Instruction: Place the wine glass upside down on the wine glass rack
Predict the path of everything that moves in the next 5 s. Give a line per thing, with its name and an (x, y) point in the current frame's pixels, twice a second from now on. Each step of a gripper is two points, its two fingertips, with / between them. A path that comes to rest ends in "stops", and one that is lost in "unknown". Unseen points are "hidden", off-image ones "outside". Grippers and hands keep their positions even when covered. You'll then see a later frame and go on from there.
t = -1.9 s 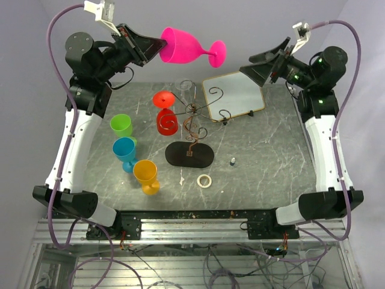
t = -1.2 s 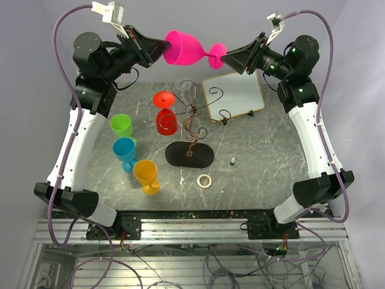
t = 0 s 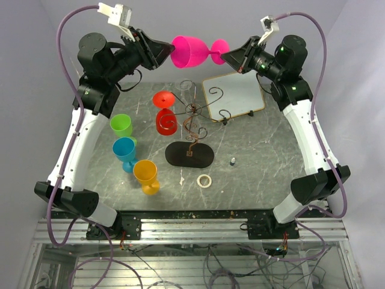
pink wine glass: (197, 52) (222, 54) (247, 55) (248, 65) (231, 81) (217, 94) (210, 99) (208, 107) (209, 112) (214, 113) (217, 111)
robot's left gripper: (170, 45)/(175, 47) (151, 44)/(169, 51) (137, 54)/(161, 63) (123, 55)/(149, 65) (106, 53)/(135, 63) (104, 57)/(132, 65) (103, 57)/(131, 65) (104, 57)/(132, 65) (106, 58)/(133, 65) (107, 58)/(133, 65) (110, 58)/(136, 66)
robot's right gripper: (222, 55)/(223, 55) (258, 48)/(259, 48) (283, 44)/(284, 44) (271, 51)/(272, 50) (242, 65)/(243, 64) (223, 73)/(223, 72) (213, 78)/(213, 77) (208, 84)/(208, 84) (209, 89)/(208, 88) (216, 90)/(216, 89) (223, 86)/(222, 85)

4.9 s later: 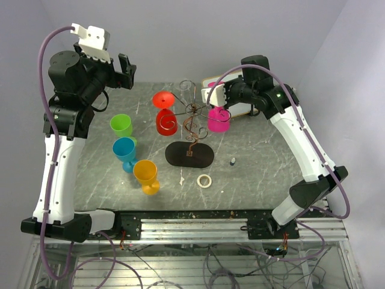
pink wine glass: (218, 111) (215, 111) (211, 110) (211, 110) (211, 108) stops
robot's left gripper: (109, 58)/(135, 66) (111, 60)/(137, 67) (112, 60)/(137, 68) (114, 63)/(139, 71) (115, 64)/(139, 72) (115, 67)/(140, 75) (114, 71)/(138, 81) (99, 95)/(123, 102) (103, 113)/(122, 117) (110, 122)/(121, 125) (115, 123)/(115, 123)
robot's right gripper: (221, 88)/(221, 87) (222, 84)/(222, 83) (217, 86)/(217, 85) (215, 91)/(214, 89) (214, 96)/(213, 89) (213, 99)/(211, 86) (209, 103)/(208, 89) (219, 91)/(229, 71) (251, 75)/(274, 59) (252, 79)/(274, 63) (253, 81)/(274, 66)

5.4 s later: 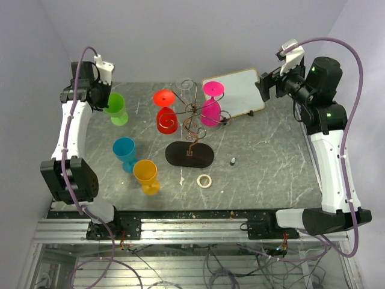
green wine glass: (116, 108) (118, 66) (150, 37) (174, 42) (185, 50) (192, 54) (195, 56) (207, 51) (240, 56) (259, 93) (251, 117)
robot's left gripper: (107, 102)/(107, 102) (103, 63)/(103, 63) (128, 33)/(128, 33) (155, 38)/(155, 38) (165, 44)/(165, 44) (175, 47)/(175, 47) (179, 47)/(179, 47) (173, 44)/(184, 53) (148, 45)/(168, 59) (106, 54)/(135, 65) (89, 64)/(118, 72)
robot's right gripper: (256, 82)/(279, 68) (255, 85)/(276, 69) (247, 73)/(262, 60) (230, 68)/(239, 58) (224, 60)/(233, 52) (222, 56)/(227, 53) (219, 58)/(220, 57) (230, 54)/(231, 54) (270, 52)/(271, 52) (288, 78)/(289, 77) (268, 95)/(268, 94)

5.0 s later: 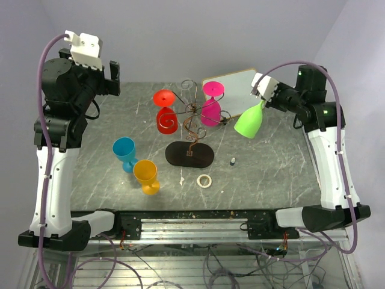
green wine glass: (252, 117) (237, 122) (224, 124) (216, 129) (213, 136) (219, 139) (223, 139) (223, 135) (226, 130) (221, 126) (220, 127)
robot's left gripper: (89, 64)/(118, 71) (84, 65)/(114, 71) (87, 66)/(116, 71) (90, 66)/(118, 71) (94, 66)/(120, 70) (97, 65)/(123, 70) (99, 65)/(124, 70) (99, 66)/(124, 72) (100, 71)/(125, 77) (101, 76)/(126, 84) (106, 94)/(129, 103)
robot's right gripper: (270, 95)/(270, 94) (248, 96)/(248, 95) (233, 98)/(233, 97) (220, 105)/(219, 104) (217, 111)/(217, 110) (225, 115)/(225, 114) (232, 115)/(232, 114) (230, 113)/(230, 112) (231, 114)/(231, 108) (235, 116)/(236, 105) (249, 122)/(254, 103)

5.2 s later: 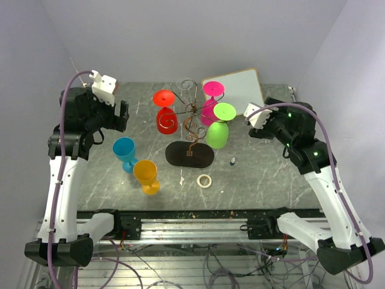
blue wine glass: (126, 154) (126, 154) (125, 154) (125, 153) (121, 143) (122, 119) (134, 93) (146, 67) (153, 65) (160, 68) (161, 69)
robot's left gripper: (106, 106)/(128, 115) (105, 124)/(126, 133) (106, 135)/(121, 142) (115, 142)/(117, 143) (113, 136)/(113, 136) (100, 115)/(100, 115) (113, 92)/(113, 92) (124, 64)/(124, 64) (128, 62)/(128, 62) (140, 66)/(140, 66) (139, 66)/(139, 66)
robot's right gripper: (261, 121)/(272, 101) (258, 118)/(279, 105) (258, 126)/(279, 118) (257, 127)/(277, 119) (257, 127)/(278, 119) (262, 116)/(285, 106) (256, 87)/(278, 72) (206, 89)/(218, 75) (188, 78)/(199, 67) (182, 71)/(188, 65) (188, 67)/(191, 65)

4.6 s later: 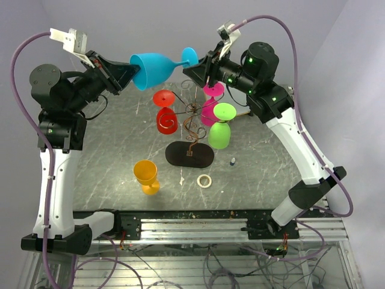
blue wine glass: (160, 68) (162, 69) (174, 68) (197, 79) (213, 125) (220, 157) (214, 155) (210, 150) (201, 149) (196, 151) (194, 155)
robot's left gripper: (139, 66)/(139, 66) (140, 66)/(140, 66) (135, 70)/(146, 74) (110, 76)/(134, 85) (99, 88)/(124, 96) (101, 91)/(124, 96) (102, 93)/(124, 98) stops
robot's right gripper: (184, 70)/(190, 65) (189, 67)/(190, 66) (196, 66)/(197, 65) (229, 65)/(230, 64) (236, 104)/(236, 103) (231, 128)/(232, 127) (222, 124)/(222, 123) (216, 122)/(215, 121) (204, 121)/(204, 120) (199, 124)/(199, 123) (198, 128)/(198, 126)

